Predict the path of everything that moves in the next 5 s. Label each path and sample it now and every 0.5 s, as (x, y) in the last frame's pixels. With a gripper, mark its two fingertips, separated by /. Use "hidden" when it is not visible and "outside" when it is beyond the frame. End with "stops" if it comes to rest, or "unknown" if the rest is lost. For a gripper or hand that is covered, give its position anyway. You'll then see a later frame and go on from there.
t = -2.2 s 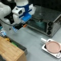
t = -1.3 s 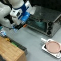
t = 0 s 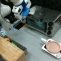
glass oven door: (36, 23) (36, 23) (36, 23) (36, 23) (36, 23) (36, 23) (36, 23) (36, 23) (36, 24) (35, 24) (34, 25)
robot gripper: (25, 19)/(29, 13) (27, 17)/(32, 12) (30, 16)/(34, 10) (33, 15)/(37, 10) (33, 16)/(38, 11) (34, 17)/(38, 12) (35, 18)/(39, 13) (35, 19)/(39, 14) (36, 21)/(40, 15) (36, 22)/(40, 17) (35, 25)/(38, 19)

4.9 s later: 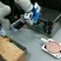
glass oven door: (34, 24) (33, 26) (32, 27) (32, 28) (31, 29) (31, 30) (31, 31) (31, 32) (31, 34) stops
robot gripper: (35, 24)/(39, 18) (34, 28)/(37, 23) (34, 30)/(37, 24) (33, 32)/(36, 27) (31, 33)/(35, 27) (30, 34)/(34, 28) (29, 33)/(33, 28) (28, 33)/(32, 27) (27, 32)/(31, 26) (29, 32)/(33, 26) (31, 32)/(34, 26)

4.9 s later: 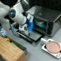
robot gripper: (31, 32)/(34, 26) (32, 32)/(34, 26) (33, 31)/(34, 25) (34, 30)/(34, 24) (36, 29)/(34, 24) (38, 28)/(35, 24) (38, 28)/(35, 23) (40, 27)/(37, 23) (40, 28)/(37, 23) (40, 29)/(37, 24) (39, 27)/(38, 26)

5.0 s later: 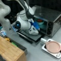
metal oven tray: (40, 24) (40, 24) (40, 24) (39, 25) (38, 26) (38, 26) (37, 27) stops
mint green bowl: (39, 21) (39, 21) (39, 22) (38, 22) (37, 23) (37, 24) (36, 24) stops
orange toy carrot: (40, 21) (40, 21) (39, 22) (38, 22) (37, 23) (37, 23) (36, 24) stops
robot gripper: (39, 27)/(38, 26) (39, 27)/(39, 26) (38, 28)/(38, 27) (37, 28)/(37, 28) (36, 29)/(36, 28) (36, 30)/(35, 29) (35, 30)/(35, 30) (36, 32)/(34, 28) (36, 33)/(33, 28) (36, 33)/(32, 28) (34, 33)/(31, 28)

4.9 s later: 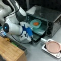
robot gripper: (35, 33)/(31, 28) (34, 33)/(32, 27) (35, 32)/(34, 26) (35, 31)/(35, 25) (36, 31)/(36, 24) (35, 30)/(35, 23) (34, 29)/(34, 23) (34, 29)/(35, 23) (34, 29)/(35, 23) (33, 30)/(35, 24) (33, 30)/(35, 24)

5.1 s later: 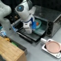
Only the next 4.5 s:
mint green bowl: (36, 24) (35, 25) (34, 25) (34, 25) (34, 26) (34, 27) (35, 28) (37, 29) (38, 28) (39, 28)
orange toy carrot: (36, 24) (36, 24) (34, 25) (33, 25) (32, 26) (33, 27) (34, 28) (35, 29) (36, 28) (37, 27)
robot gripper: (33, 30)/(35, 24) (34, 28)/(34, 27) (34, 28)/(34, 27) (33, 29)/(33, 28) (32, 29)/(33, 29) (32, 30)/(32, 29) (32, 31)/(33, 30) (33, 31)/(33, 31) (33, 30)/(33, 30) (33, 29)/(34, 28)

